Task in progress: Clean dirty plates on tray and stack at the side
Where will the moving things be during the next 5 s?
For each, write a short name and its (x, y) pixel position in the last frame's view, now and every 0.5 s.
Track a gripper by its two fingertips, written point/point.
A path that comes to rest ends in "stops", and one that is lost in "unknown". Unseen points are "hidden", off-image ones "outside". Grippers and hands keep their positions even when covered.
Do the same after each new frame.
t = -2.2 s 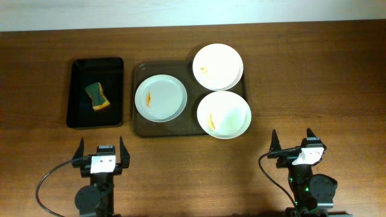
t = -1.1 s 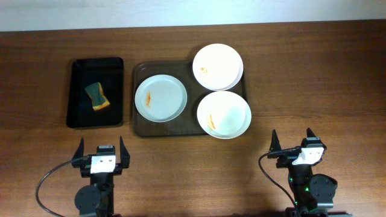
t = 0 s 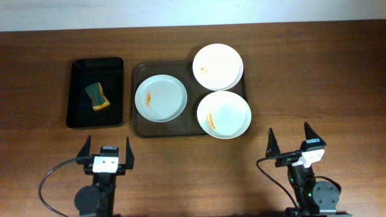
green and yellow sponge: (97, 96) (97, 96) hidden (97, 96) (97, 96) (97, 96) (97, 96) (98, 92) (98, 87) (111, 82) (141, 90)
robot's left gripper: (91, 136)/(125, 139) (85, 98)/(119, 106) (82, 96)/(113, 92) (72, 97)/(103, 90) (75, 105)/(106, 98) (88, 96)/(109, 92) (95, 95)/(105, 94) (92, 98)/(106, 97) (96, 89)/(96, 89) (107, 83)/(107, 83) (167, 90)/(167, 90)
robot's right gripper: (272, 129)/(304, 124) (268, 93)/(301, 83) (190, 75)/(209, 75) (181, 95)/(188, 95) (182, 95)/(184, 95) (188, 101)/(188, 101) stops

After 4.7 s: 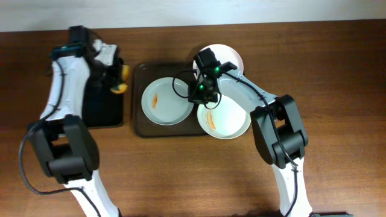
green and yellow sponge: (120, 80) (155, 96) (160, 104) (150, 104) (152, 106) (154, 108) (149, 89) (141, 77) (138, 74) stops
pale blue plate: (168, 101) (165, 101) (165, 102) (161, 97) (161, 98) (162, 100) (164, 99) (182, 80) (219, 75) (262, 87) (288, 94)
robot's left gripper: (117, 81)/(117, 81) (156, 95)/(156, 95) (165, 100)/(165, 100) (143, 97)/(143, 97) (166, 91)/(166, 91) (145, 105)/(145, 105) (155, 96)/(155, 96) (137, 72)/(137, 72) stops
robot's right gripper: (191, 101)/(192, 101) (189, 100)/(189, 100) (189, 99)/(189, 99) (185, 95)/(185, 95) (187, 95)/(187, 95) (187, 96)/(187, 96) (188, 96)/(188, 97) (207, 80)/(207, 80) (213, 70)/(214, 70) (310, 93)/(310, 93) (281, 107)/(285, 109)

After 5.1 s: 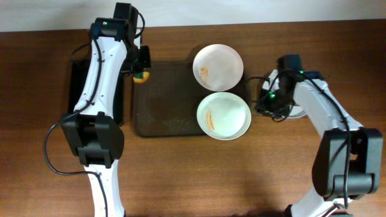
green and yellow sponge: (141, 73) (141, 73) (141, 73) (142, 72) (146, 80) (159, 103) (160, 103) (160, 91) (153, 95) (141, 107) (146, 105)
cream white plate: (224, 116) (220, 115) (206, 113) (187, 110) (171, 107) (168, 104) (168, 99) (166, 95) (162, 101) (158, 107) (160, 104)
robot's left gripper: (141, 70)/(141, 70) (142, 70)/(142, 70) (142, 70)/(142, 70) (142, 69)/(142, 69) (144, 71)/(144, 71) (161, 106)/(161, 106) (150, 102)/(150, 102) (170, 105)/(170, 105) (142, 102)/(142, 102) (140, 109)/(140, 109) (146, 104)/(146, 104)
robot's right gripper: (256, 110)/(264, 113) (246, 118)/(249, 119) (220, 118)/(220, 118) (195, 107)/(203, 109) (194, 106)/(195, 106) (193, 106)/(193, 106) (193, 105)/(193, 105) (190, 104)/(190, 104) (191, 105)/(191, 105) (178, 100)/(188, 100) (184, 106)/(184, 106)

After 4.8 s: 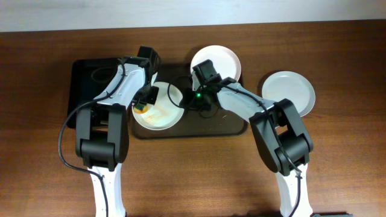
green and yellow sponge: (142, 104) (151, 106) (159, 108) (159, 99) (166, 87) (132, 73) (122, 71) (133, 64) stops
cream white plate: (158, 106) (163, 102) (168, 98) (169, 96) (169, 104) (185, 82) (195, 76) (294, 89) (290, 92) stops
pale pink plate: (215, 69) (215, 69) (215, 69) (215, 69) (215, 69) (215, 69) (215, 69) (215, 69) (215, 69) (215, 69) (203, 83)
robot's left gripper: (143, 105)/(143, 105) (153, 114)/(153, 114) (166, 89)/(166, 89) (169, 93)/(169, 93) (167, 108)/(167, 108) (127, 69)/(127, 69) (125, 69)/(125, 69) (136, 61)/(136, 61) stops
robot's right gripper: (180, 105)/(184, 106) (187, 106)/(187, 106) (194, 100)/(194, 100) (193, 100)/(193, 100) (191, 105)/(191, 105) (211, 87)/(211, 87) (215, 83)/(215, 83) (317, 100)/(318, 100) (229, 83)/(241, 90) (219, 99)/(225, 102) (220, 102)/(223, 103)

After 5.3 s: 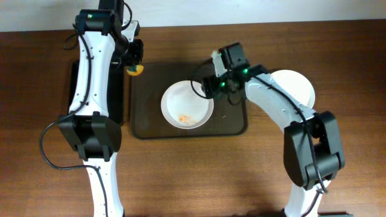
green and yellow sponge: (134, 66) (139, 68) (151, 76) (166, 82) (173, 87) (175, 92) hidden hidden (171, 94) (164, 91) (161, 73)
pale pink plate: (187, 105) (186, 98) (185, 86) (185, 89) (184, 84) (183, 91) (176, 91) (173, 90) (175, 90) (172, 87) (172, 89)
robot's left gripper: (138, 62)/(138, 62) (138, 62)/(138, 62) (153, 74)/(153, 74) (169, 82)/(169, 82) (177, 92)/(177, 92) (169, 102)/(169, 102) (163, 81)/(163, 81) (170, 95)/(170, 95) (175, 104)/(175, 104) (147, 86)/(147, 86) (176, 78)/(176, 78)
robot's right gripper: (203, 91)/(221, 87) (201, 94)/(201, 94) (208, 86)/(216, 88) (209, 89)/(209, 89) (209, 88)/(209, 88) (204, 90)/(204, 90) (206, 87)/(206, 87) (192, 78)/(202, 78) (196, 86)/(196, 86) (190, 88)/(190, 88) (188, 88)/(201, 90)

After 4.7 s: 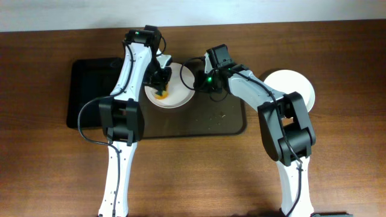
green and yellow sponge: (162, 89) (160, 62) (162, 65) (160, 65) (152, 68) (112, 53) (101, 81) (111, 89) (116, 92) stops
pale pink plate: (170, 85) (174, 91) (206, 75) (224, 77) (293, 78) (285, 91) (287, 94) stops
robot's left gripper: (166, 90)/(166, 90) (164, 63)/(164, 63) (164, 66)/(164, 66) (163, 66)/(163, 66) (157, 66)/(157, 66) (115, 49)/(115, 49) (102, 77)/(102, 77) (79, 69)/(111, 68) (64, 55)/(101, 55) stops
robot's right gripper: (195, 86)/(195, 86) (198, 92)/(198, 92) (238, 70)/(238, 70) (236, 65)/(236, 65) (320, 86)/(320, 86) (308, 107)/(308, 107) (274, 85)/(299, 96) (279, 68)/(310, 77) (303, 75)/(343, 84) (276, 120)/(308, 118) (271, 130)/(301, 130)

